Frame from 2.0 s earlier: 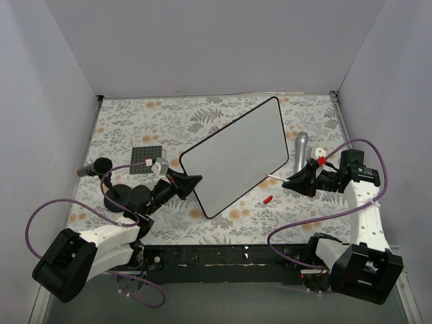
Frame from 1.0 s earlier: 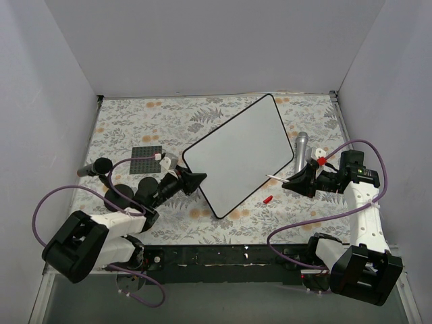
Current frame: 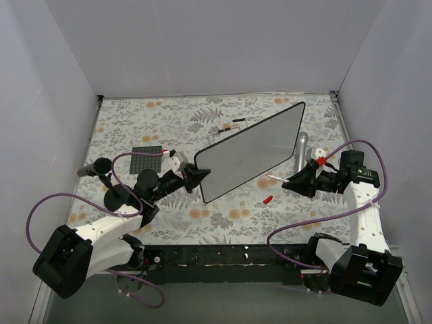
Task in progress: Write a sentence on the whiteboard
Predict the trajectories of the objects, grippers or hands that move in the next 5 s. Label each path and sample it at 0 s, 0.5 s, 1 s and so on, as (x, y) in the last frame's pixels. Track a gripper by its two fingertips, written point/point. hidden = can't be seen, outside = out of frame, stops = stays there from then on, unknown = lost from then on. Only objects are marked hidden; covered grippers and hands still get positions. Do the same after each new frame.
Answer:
black-framed whiteboard: (251, 155) (250, 154) (251, 153) (248, 152) (246, 150) stops
white marker with red tip: (281, 179) (281, 179) (281, 179) (284, 174) (271, 172) (262, 168) (258, 168) (258, 171) (258, 174) stops
robot's left gripper: (209, 167)/(210, 169) (211, 163)/(214, 167) (215, 161)/(215, 162) (210, 162)/(210, 162) (210, 158)/(211, 159) (209, 159)/(210, 160) (207, 162)/(208, 162) (207, 164)/(208, 164) stops
robot's right gripper: (282, 183)/(283, 181) (282, 183)/(283, 181) (282, 183)/(283, 181) (286, 176)/(287, 174) (273, 176)/(273, 175) (264, 170)/(264, 169) (261, 170)/(261, 169) (260, 175)/(260, 173) stops

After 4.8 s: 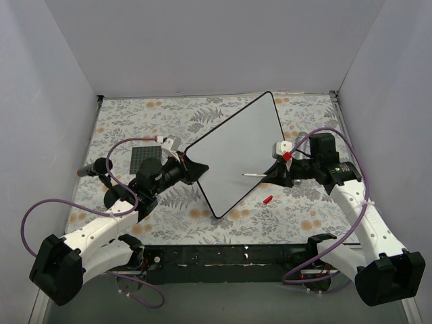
white marker with red tip: (258, 176) (258, 176) (258, 176) (258, 176) (251, 174) (244, 173) (237, 168) (235, 161) (235, 153) (234, 149) (232, 151)
robot's right gripper: (261, 178)/(261, 176) (261, 178)/(261, 176) (261, 178)/(261, 176) (261, 178)/(261, 176) (258, 179)/(258, 177) (247, 174)/(247, 173) (240, 172)/(240, 171) (237, 162)/(238, 160) (238, 156)/(238, 154) (237, 153)/(237, 151) (234, 154)/(235, 152)

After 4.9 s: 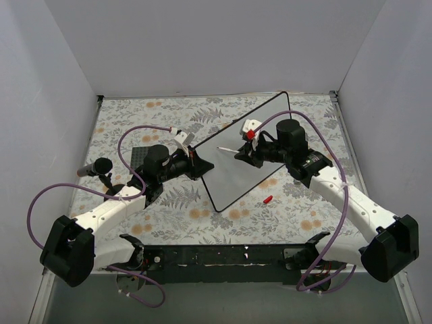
white marker with red tip: (232, 151) (230, 153) (229, 155) (229, 157) (230, 160) (232, 159) (235, 155) (235, 158) (235, 160) (236, 157) (234, 155)
robot's right gripper: (234, 154)/(235, 153) (232, 156)/(232, 154) (230, 158)/(231, 156) (230, 158)/(231, 157) (232, 164)/(233, 163) (235, 161)/(235, 160) (238, 158)/(239, 156) (240, 160)/(240, 159) (238, 162)/(238, 161) (238, 160)/(238, 158) (237, 157)/(237, 156)

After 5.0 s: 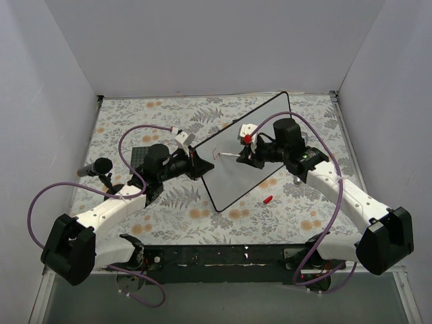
white marker with red tip: (234, 155) (236, 151) (237, 153) (237, 157) (237, 154) (238, 152) (239, 152) (240, 152) (241, 153) (243, 152) (243, 150)
robot's right gripper: (237, 157)/(237, 156) (239, 154)/(239, 152) (240, 155)/(240, 154) (239, 159)/(239, 158) (237, 160)/(238, 159) (242, 153)/(243, 152) (241, 155)/(242, 153) (241, 155)/(242, 154) (243, 158)/(244, 156) (245, 156)/(246, 155) (245, 152)/(245, 150)

